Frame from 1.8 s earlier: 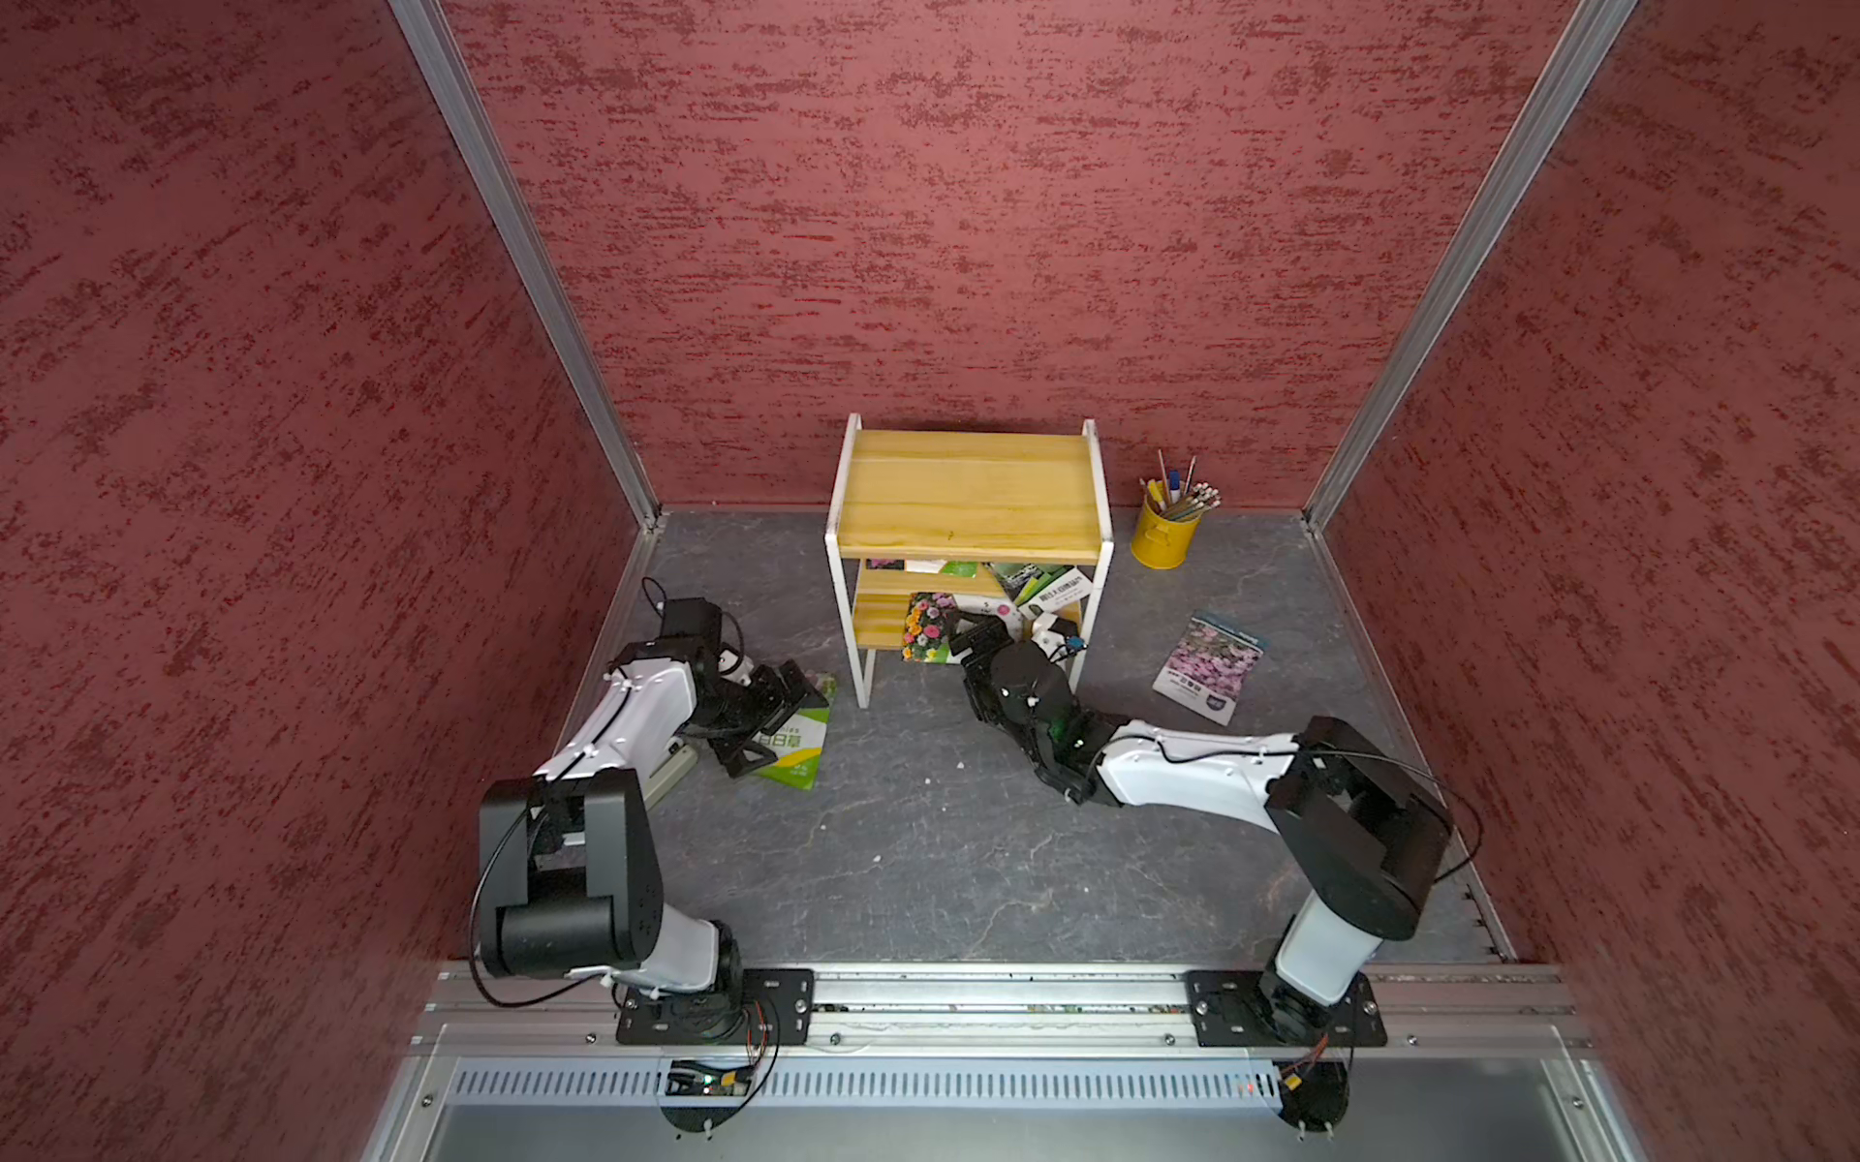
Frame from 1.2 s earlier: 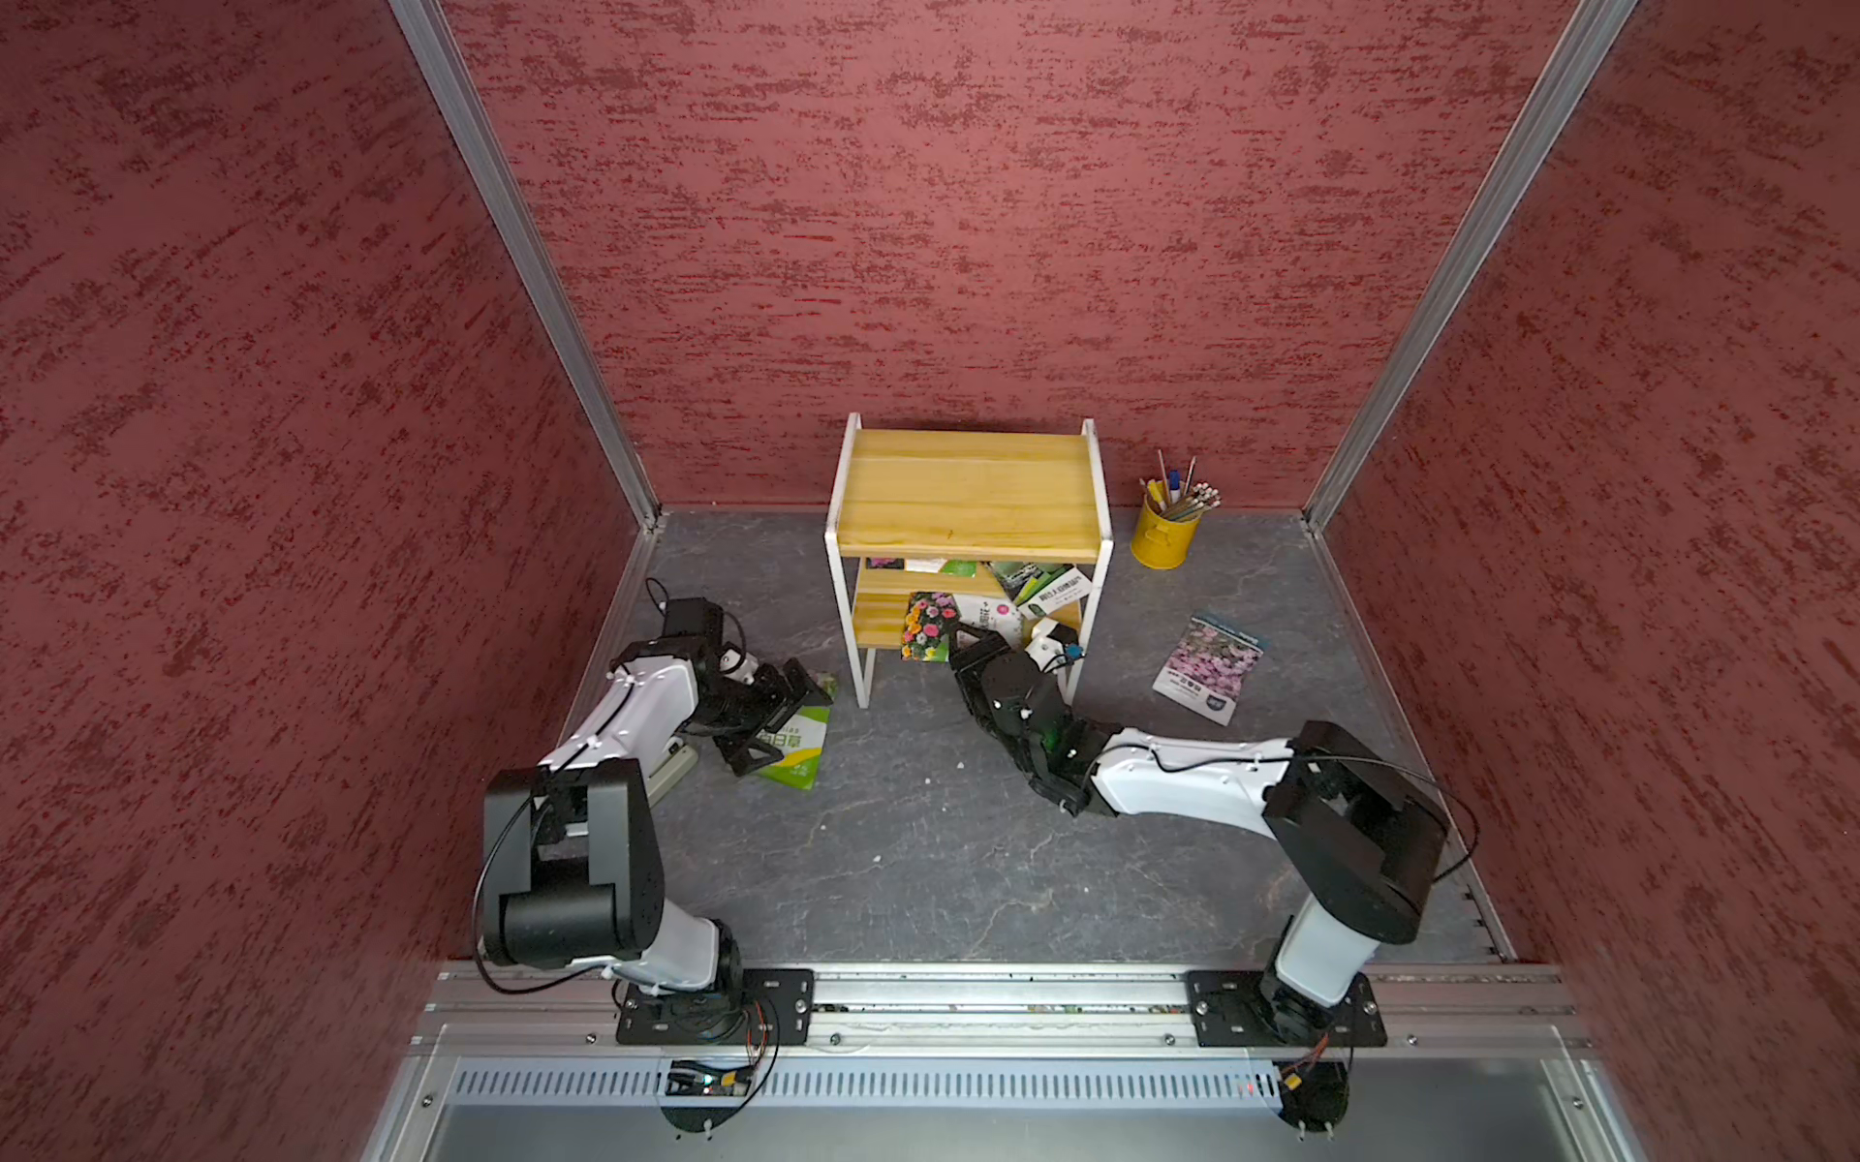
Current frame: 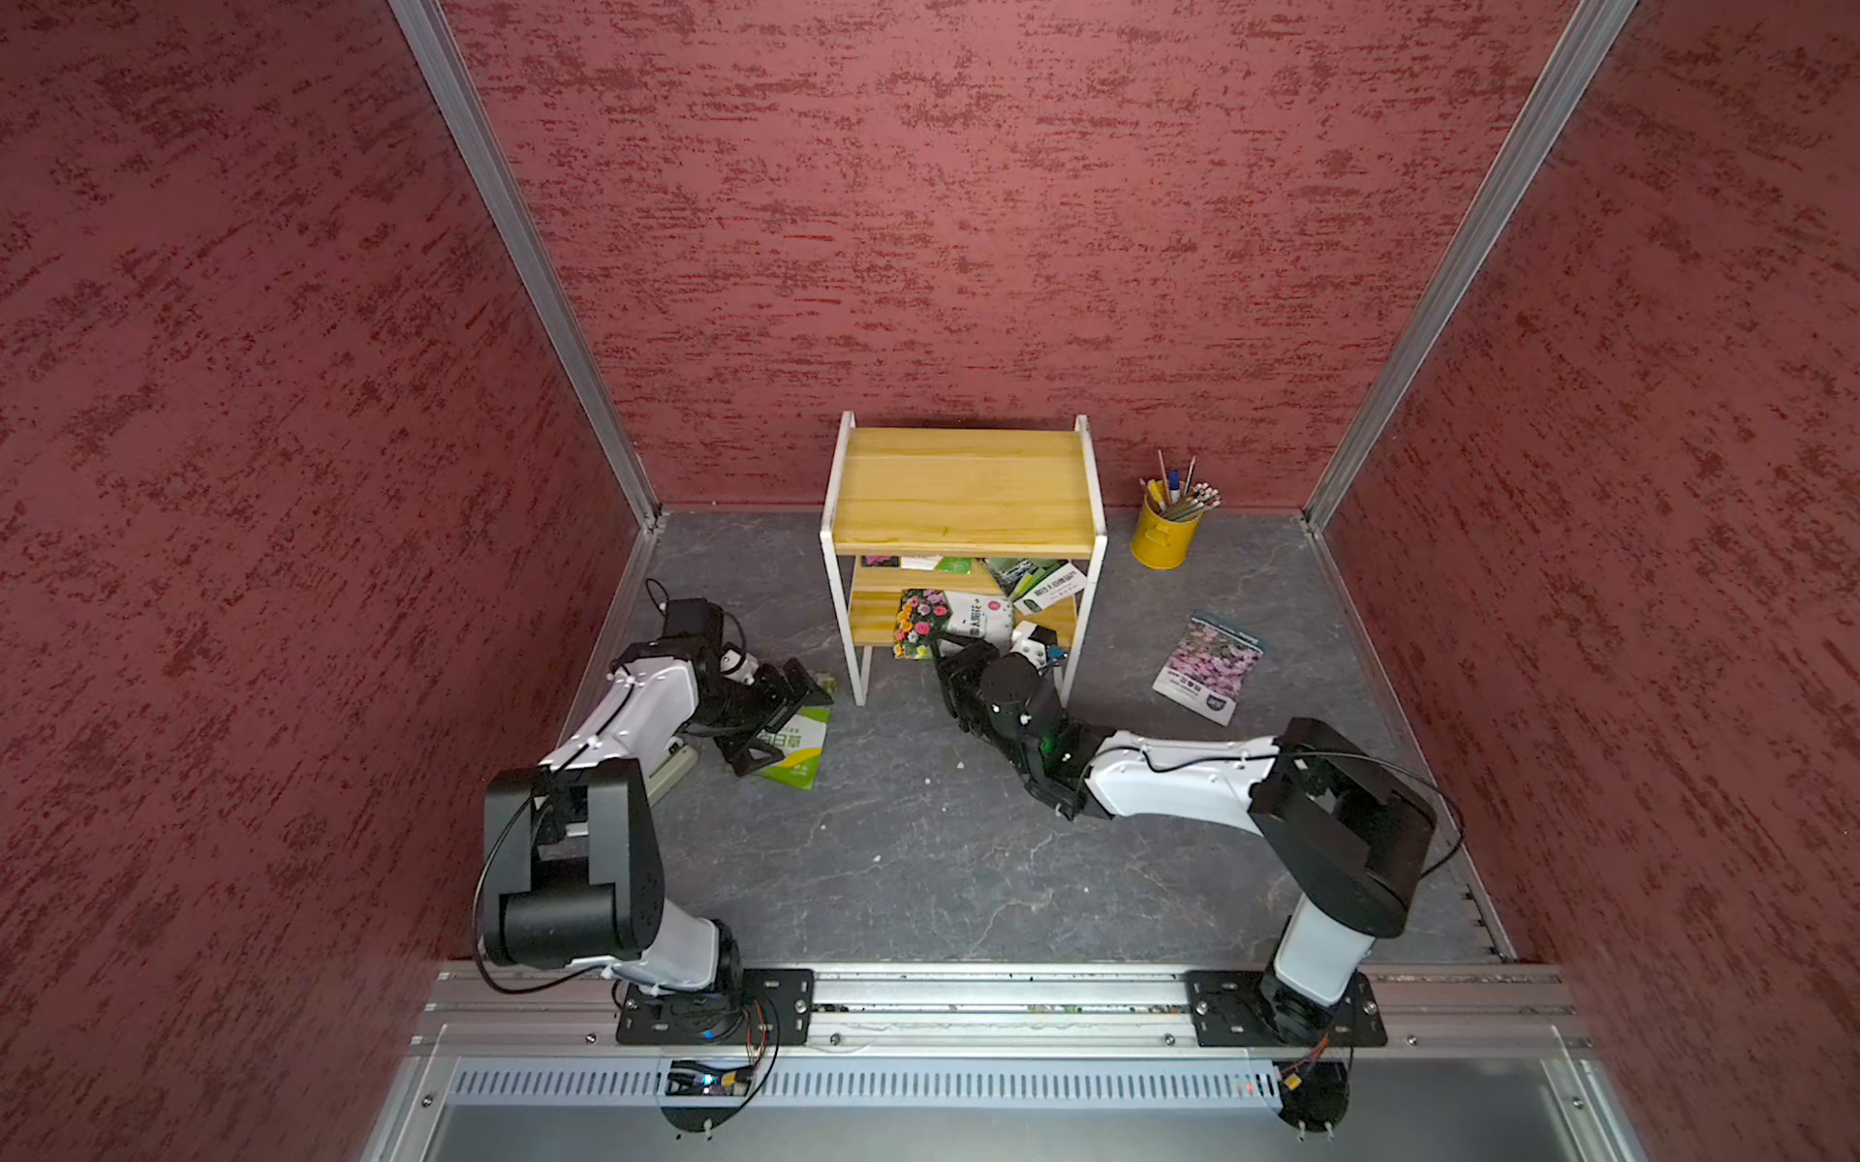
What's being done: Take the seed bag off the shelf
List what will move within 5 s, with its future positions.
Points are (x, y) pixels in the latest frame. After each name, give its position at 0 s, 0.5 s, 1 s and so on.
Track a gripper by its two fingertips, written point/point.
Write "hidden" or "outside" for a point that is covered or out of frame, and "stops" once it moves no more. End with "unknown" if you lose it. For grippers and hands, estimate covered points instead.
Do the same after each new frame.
white seed bag with multicolored flowers: (950, 622) (947, 619) (921, 642) (913, 805) (883, 810) stops
dark green leafy seed bag: (1032, 575) (1032, 575) (1032, 575) (1032, 575) (1032, 575) (1032, 575) (1032, 575) (1032, 575) hidden hidden (1099, 649)
robot's right gripper: (934, 634)/(939, 654) (932, 641)/(933, 642) (909, 665)/(909, 666) (910, 802)/(910, 802) (932, 817)/(976, 856) (1095, 688)/(1138, 739) (1091, 572)/(1113, 613) (1082, 538)/(1089, 564) (1078, 560)/(1086, 589) (1075, 563)/(1084, 591) (1070, 583)/(1087, 611)

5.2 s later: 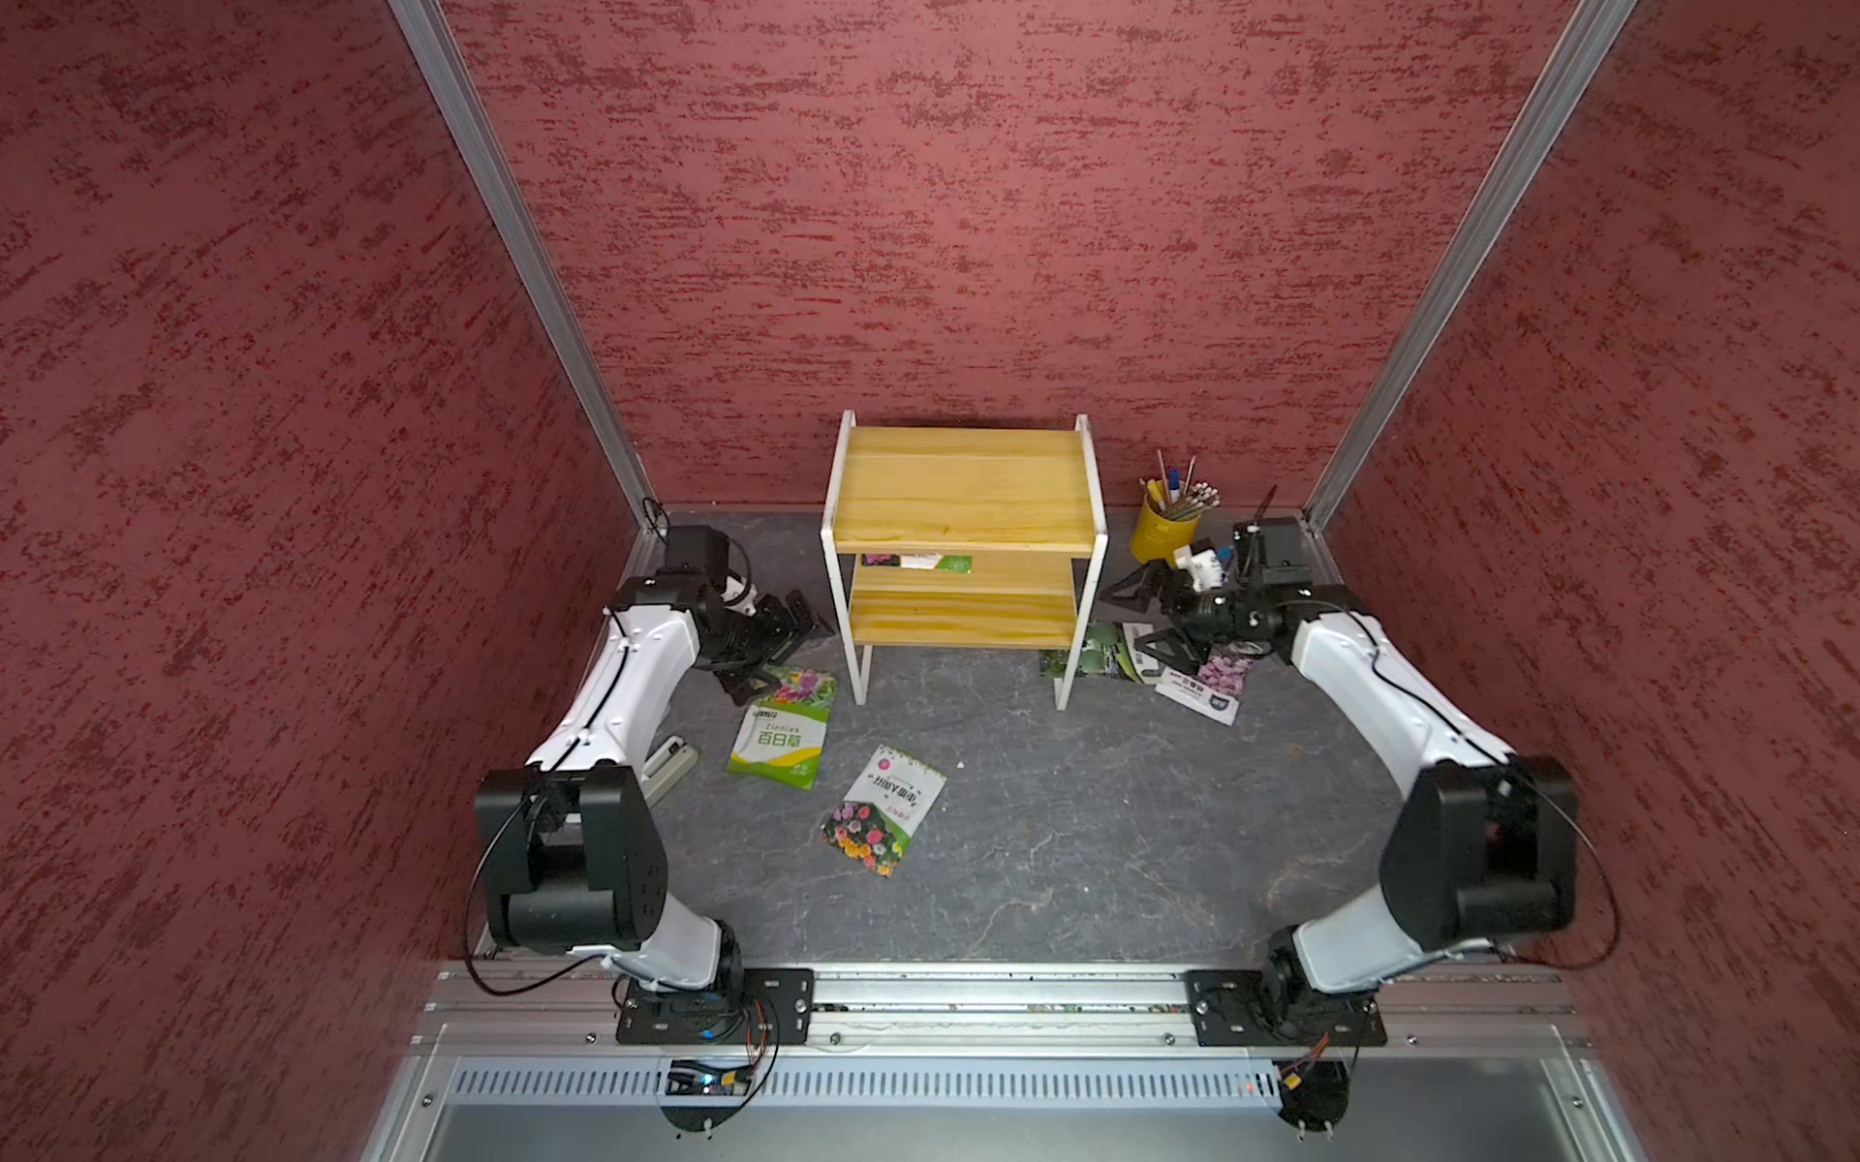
dark green leafy seed bag: (1099, 651) (1099, 651) (1099, 651) (1099, 651) (1099, 651) (1102, 665) (1110, 694) (1148, 741) stops
robot's left gripper: (782, 683)/(833, 634) (780, 669)/(831, 620) (776, 705)/(827, 654) (776, 703)/(825, 652) (777, 698)/(826, 647) (777, 700)/(827, 649) (777, 690)/(826, 640) (777, 671)/(824, 620) (803, 582)/(843, 535) (857, 578)/(896, 536) (861, 583)/(898, 540)
robot's right gripper: (1101, 595)/(1133, 642) (1131, 608)/(1170, 658) (1138, 622)/(1176, 669) (1199, 650)/(1238, 702) (1128, 575)/(1164, 621) (1088, 588)/(1119, 633) (1100, 636)/(1134, 684) (1142, 728)/(1186, 784) (1159, 739)/(1205, 799) stops

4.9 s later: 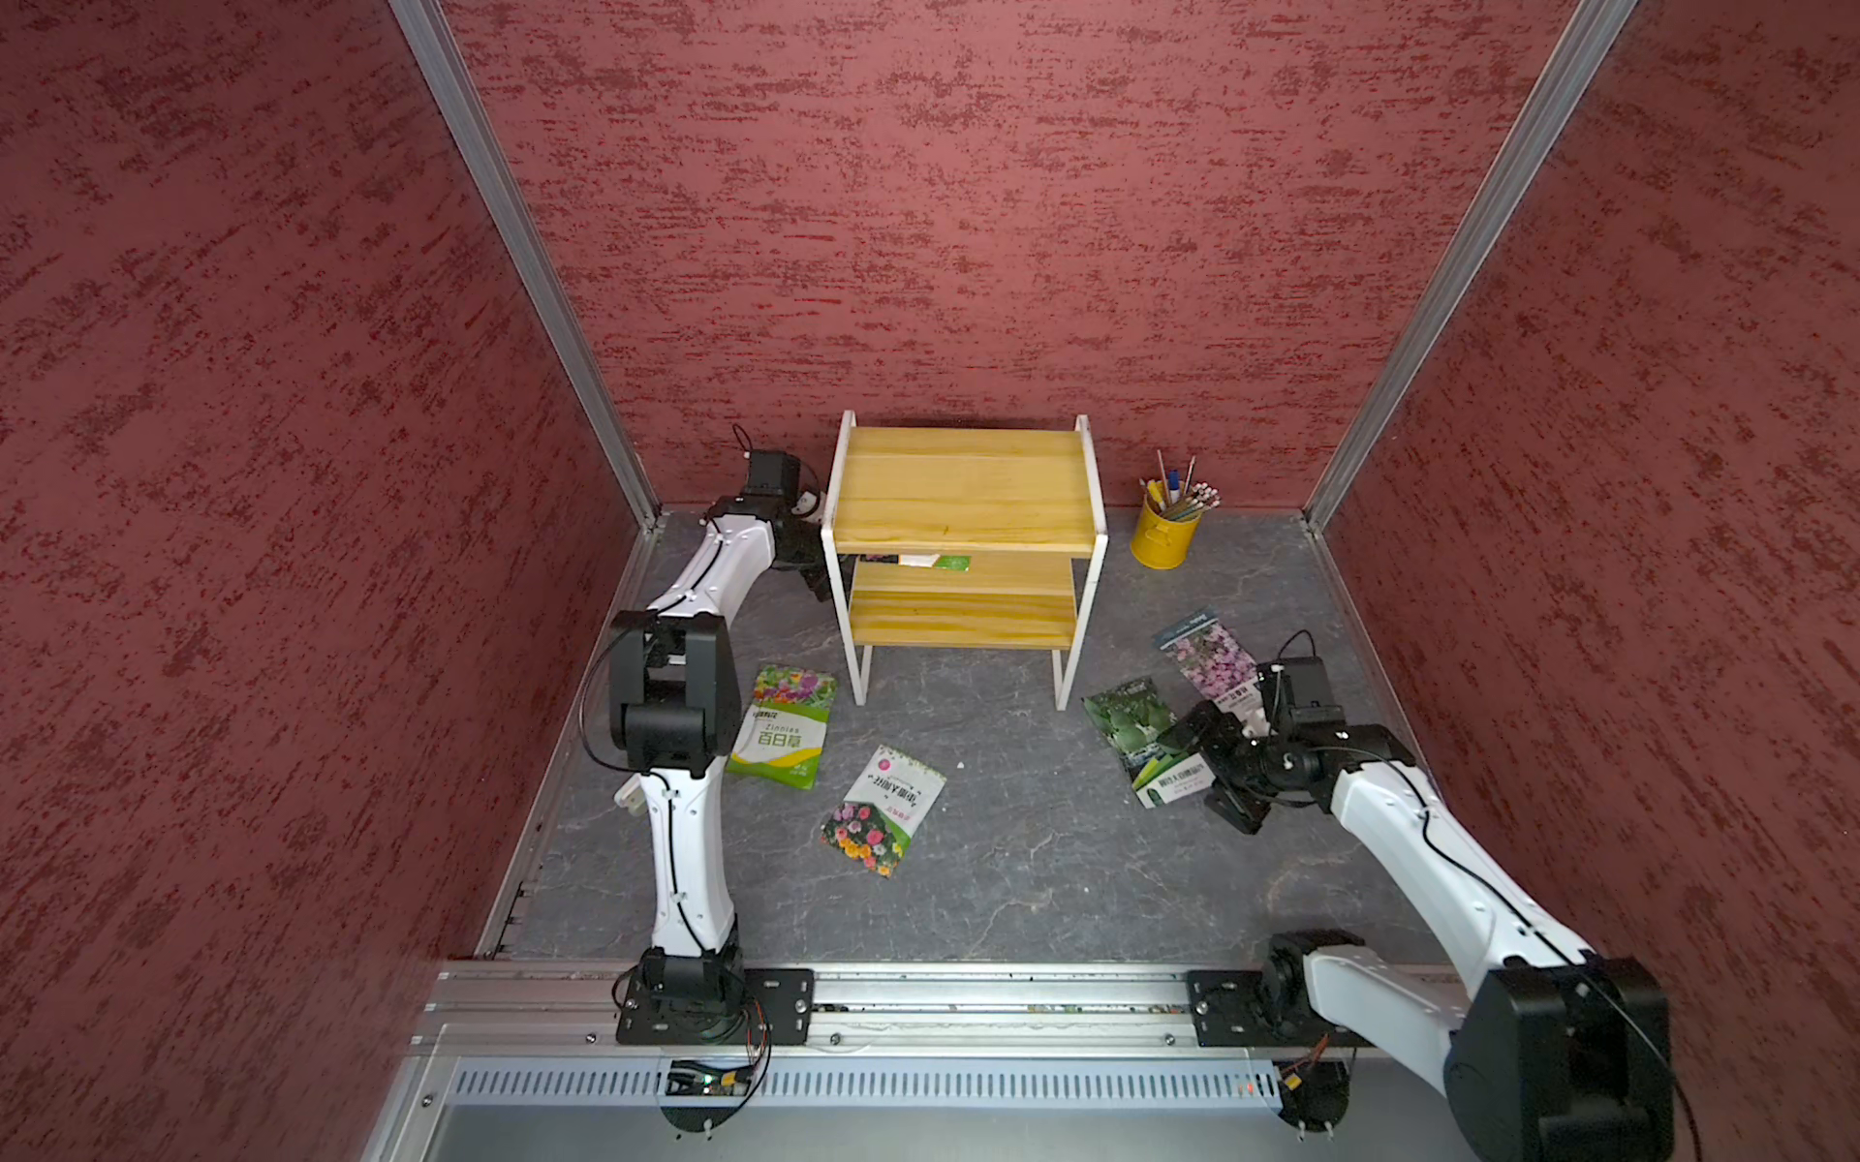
green and white seed bag with pink flowers: (915, 549) (925, 576) (906, 588) (892, 599) (882, 601) (872, 601) (834, 591) (805, 679) (907, 802) (970, 833) (986, 824)
robot's left gripper: (860, 581)/(898, 537) (867, 620)/(906, 576) (841, 630)/(879, 584) (829, 632)/(863, 591) (836, 613)/(851, 592) (828, 599)/(834, 590) (808, 589)/(809, 588) (723, 637)/(723, 636) (870, 798)/(871, 798) (1014, 757)/(1021, 753) (924, 787)/(989, 752)
robot's right gripper: (1158, 739)/(1203, 799) (1154, 739)/(1197, 800) (1149, 737)/(1191, 797) (1143, 725)/(1184, 785) (1137, 727)/(1180, 786) (1131, 724)/(1173, 782) (1129, 720)/(1171, 779) (1135, 708)/(1174, 767) (1128, 723)/(1171, 779) stops

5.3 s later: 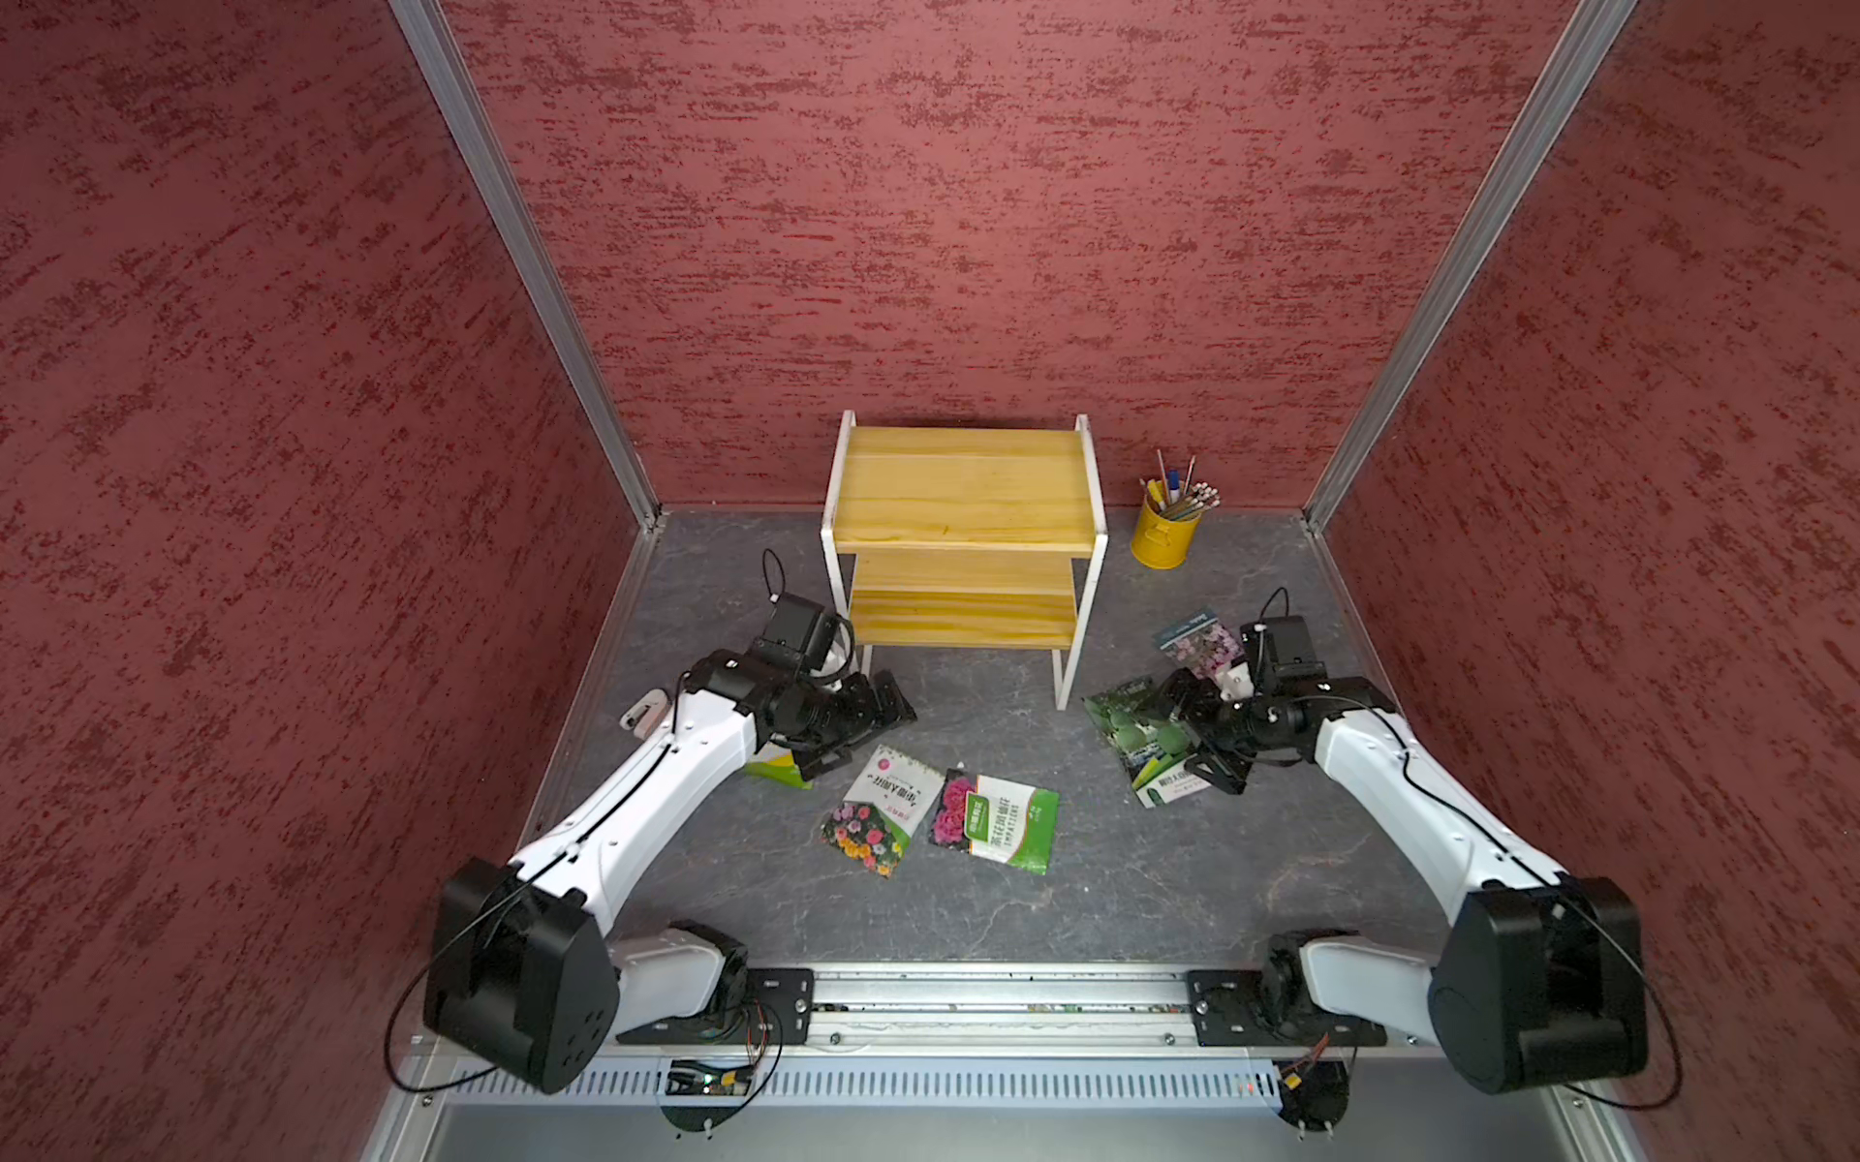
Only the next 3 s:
robot's left gripper: (852, 757)/(915, 718) (791, 759)/(844, 708) (773, 765)/(825, 716) (766, 751)/(816, 700) (737, 725)/(782, 671) (700, 694)/(741, 655) (687, 643)/(739, 624)
robot's right gripper: (1136, 711)/(1184, 764) (1072, 760)/(1125, 800) (920, 776)/(978, 794) (936, 801)/(991, 819) (1022, 725)/(1079, 752) (1181, 669)/(1247, 689) (1199, 638)/(1266, 651)

